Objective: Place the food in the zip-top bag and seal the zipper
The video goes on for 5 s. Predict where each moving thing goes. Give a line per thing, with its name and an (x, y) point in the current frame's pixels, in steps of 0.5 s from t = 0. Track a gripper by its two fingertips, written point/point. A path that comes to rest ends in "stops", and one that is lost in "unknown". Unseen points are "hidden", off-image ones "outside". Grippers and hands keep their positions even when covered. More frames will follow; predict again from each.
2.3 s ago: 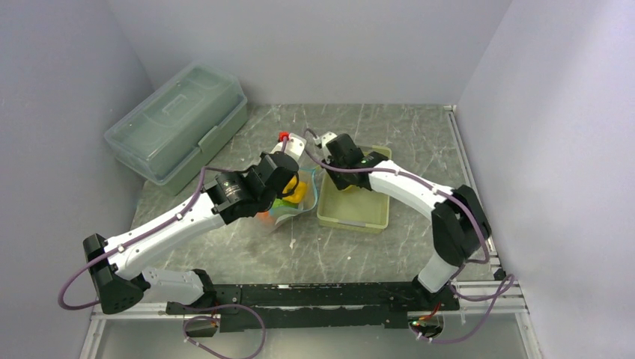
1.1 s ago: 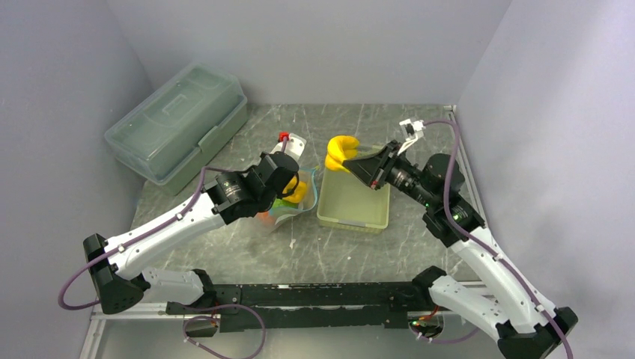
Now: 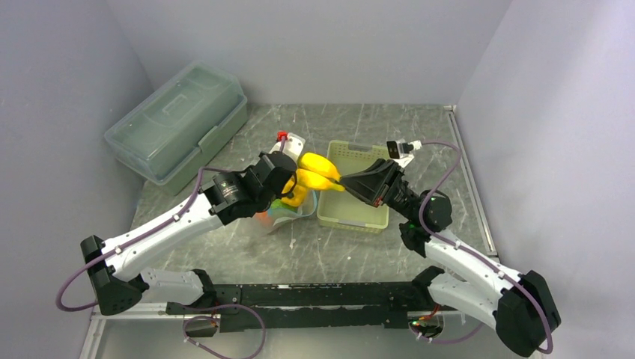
yellow banana bunch: (317, 173) (303, 191) (290, 201) (285, 203) (282, 205) (281, 207) (281, 209) (280, 211) (280, 214) (279, 220) (279, 227)
clear zip-top bag with blue zipper: (286, 199) (285, 202) (282, 203) (281, 204) (281, 204) (280, 205) (280, 207) (280, 209) (281, 211) (281, 215) (281, 222)
yellow bell pepper: (295, 193) (293, 194) (292, 195) (291, 196) (290, 196) (289, 197) (290, 198) (292, 200) (294, 203) (296, 209) (299, 215)
robot's left gripper: (274, 174)/(274, 174) (274, 174)/(274, 174) (274, 175)/(274, 175) (269, 174)/(269, 174) (269, 174)/(269, 174) (273, 176)/(273, 176) (273, 176)/(273, 176) (274, 175)/(274, 175) (277, 181)/(277, 181) (280, 187)/(280, 187) (283, 192)/(283, 192)
robot's right gripper: (338, 178)/(337, 178) (324, 193)/(323, 193) (306, 200)/(305, 200) (290, 200)/(289, 201) (289, 202)/(288, 203) (301, 198)/(300, 198) (292, 201)/(297, 204) (294, 210)/(304, 208) (322, 187)/(336, 176) (331, 202)/(343, 183) (329, 228)/(335, 204)

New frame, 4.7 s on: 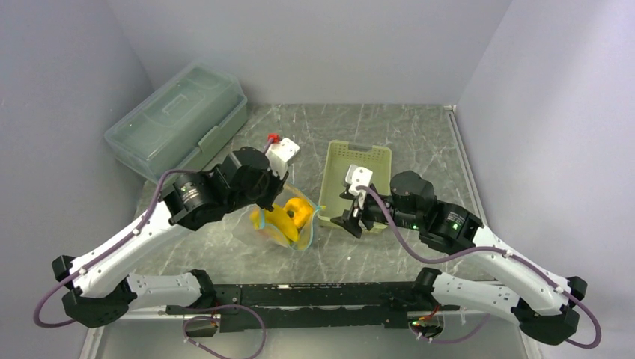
yellow banana bunch: (280, 222) (278, 232) (277, 234) (278, 232) (287, 233) (297, 236) (294, 248) (279, 244) (287, 251) (295, 256) (295, 268)
clear zip-top bag with blue zipper: (281, 217) (281, 226) (280, 228) (282, 226) (297, 227) (313, 232) (310, 244) (294, 242) (301, 247) (301, 248) (300, 256)
yellow bell pepper: (298, 211) (300, 219) (300, 221) (302, 218) (319, 222) (338, 230) (336, 236) (321, 241) (330, 240) (327, 235) (322, 238)
green and orange toy fruit: hidden hidden hidden hidden hidden (336, 254) (339, 260) (315, 261) (328, 263) hidden hidden
dark round fruit: hidden hidden hidden hidden hidden (357, 244) (358, 245) (334, 254) (345, 250) hidden (339, 238)
robot's left gripper: (282, 189)/(282, 189) (284, 194)/(284, 194) (286, 198)/(286, 198) (285, 197)/(285, 197) (272, 188)/(287, 203) (278, 186)/(294, 205) (296, 191)/(306, 214) (315, 202)/(321, 227) (323, 220)/(323, 240) (322, 223)/(322, 235) (319, 227)/(319, 227)
robot's right gripper: (331, 219)/(340, 196) (322, 234)/(326, 209) (315, 230)/(317, 210) (318, 219)/(318, 218) (326, 214)/(326, 213) (323, 215)/(324, 214) (321, 221)/(321, 220) (321, 225)/(321, 224) (322, 225)/(322, 224) (326, 223)/(326, 222) (326, 222)/(326, 221)

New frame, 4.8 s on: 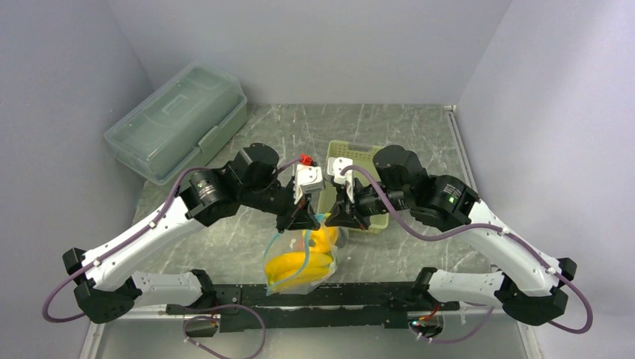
yellow banana bunch: (298, 269) (290, 265) (281, 276) (279, 280) (279, 273) (278, 259) (278, 256) (277, 254) (278, 249) (282, 248) (286, 246)
clear zip-top bag with blue zipper: (303, 256) (296, 255) (289, 266) (290, 269) (291, 264) (295, 255) (299, 254) (297, 252) (299, 249) (303, 247) (308, 245)
yellow bell pepper: (322, 238) (319, 239) (316, 252) (316, 254) (319, 251) (322, 248) (323, 248) (322, 247) (323, 247) (327, 244) (332, 240)
dark round fruit: (339, 238) hidden (332, 259) (333, 262) (336, 257) (341, 259) (342, 259) (341, 260) (343, 264) (347, 259) (352, 253)
robot's left gripper: (319, 228)/(319, 228) (315, 234)/(315, 234) (311, 241)/(311, 241) (309, 244)/(309, 244) (309, 242)/(309, 243) (309, 224)/(309, 240) (310, 214)/(312, 229) (312, 215)/(314, 228) (315, 219)/(315, 224) stops
robot's right gripper: (326, 222)/(326, 221) (324, 229)/(325, 219) (323, 244)/(321, 222) (316, 239)/(315, 229) (315, 235)/(315, 235) (313, 233)/(313, 233) (314, 234)/(314, 234) (313, 233)/(313, 233) (313, 233)/(313, 233) (315, 230)/(315, 230) (322, 225)/(322, 225)

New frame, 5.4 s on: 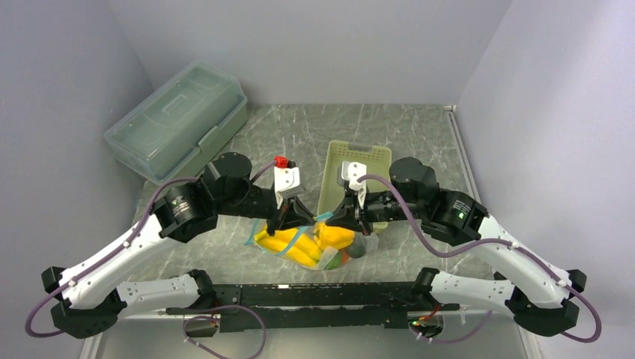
yellow banana bunch: (290, 245) (298, 243) (306, 238) (314, 230) (317, 226) (313, 226) (310, 224) (308, 220) (309, 215) stops
clear zip-top bag with blue zipper: (312, 242) (320, 237) (326, 231) (332, 221) (335, 218) (331, 218) (328, 216) (326, 214) (328, 211) stops
yellow bell pepper: (335, 235) (342, 228) (349, 220) (357, 209) (359, 206) (354, 209) (352, 208) (349, 207) (351, 203) (354, 198) (352, 197)
green and orange toy fruit: (336, 259) (345, 253) (355, 246) (364, 236) (362, 236) (355, 238) hidden hidden hidden hidden hidden
dark round fruit: (355, 248) (364, 240) (372, 233) (380, 223) (379, 224) (372, 227) (366, 227) (361, 226) (365, 221) (370, 215) (369, 212)
robot's left gripper: (314, 220)/(314, 220) (312, 220)/(312, 220) (307, 220)/(307, 220) (303, 220)/(303, 220) (296, 220)/(296, 220) (287, 220)/(287, 220) (274, 224)/(274, 224) (263, 225)/(263, 225) (258, 222)/(262, 229) (269, 212)/(277, 231) (285, 199)/(298, 230)
robot's right gripper: (326, 221)/(326, 221) (334, 213)/(334, 213) (346, 202)/(346, 202) (358, 187)/(358, 187) (364, 182)/(364, 182) (363, 183)/(363, 183) (362, 187)/(362, 187) (368, 183)/(368, 183) (368, 178)/(368, 178) (362, 178)/(362, 178) (353, 180)/(353, 180)

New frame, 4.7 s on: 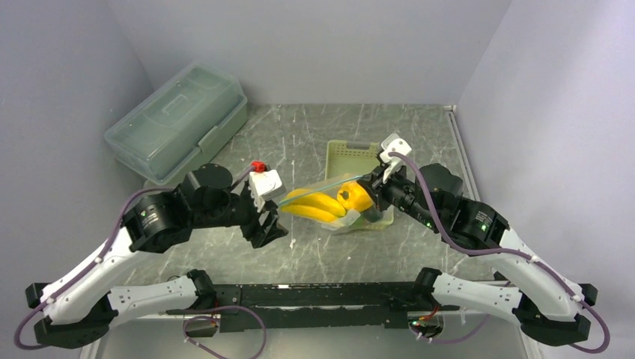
yellow banana bunch: (313, 205) (310, 216) (304, 221) (302, 219) (299, 211) (291, 191) (283, 172) (275, 166) (275, 173) (270, 191) (276, 200)
clear zip-top bag with blue zipper: (332, 204) (326, 209) (320, 212) (319, 210) (315, 204) (300, 188) (286, 172) (275, 165) (277, 170) (279, 188) (290, 199)
yellow bell pepper: (355, 195) (348, 200) (341, 201) (340, 201) (336, 197) (318, 179) (300, 161) (286, 155) hidden hidden (303, 181)
robot's left gripper: (278, 208)/(288, 231) (290, 190)/(304, 221) (301, 187)/(314, 215) (311, 203)/(313, 207) (310, 200)/(310, 200) (294, 176)/(294, 176) (274, 150)/(274, 150) (270, 151)/(270, 151) (274, 164)/(274, 164) (274, 180)/(286, 189) (282, 192)/(301, 204)
robot's right gripper: (358, 178)/(358, 178) (350, 181)/(350, 181) (343, 183)/(343, 183) (341, 182)/(341, 182) (341, 182)/(345, 178) (353, 179)/(365, 166) (359, 184)/(373, 171) (360, 187)/(374, 174) (360, 190)/(377, 175) (354, 193)/(375, 176) (345, 197)/(371, 181)

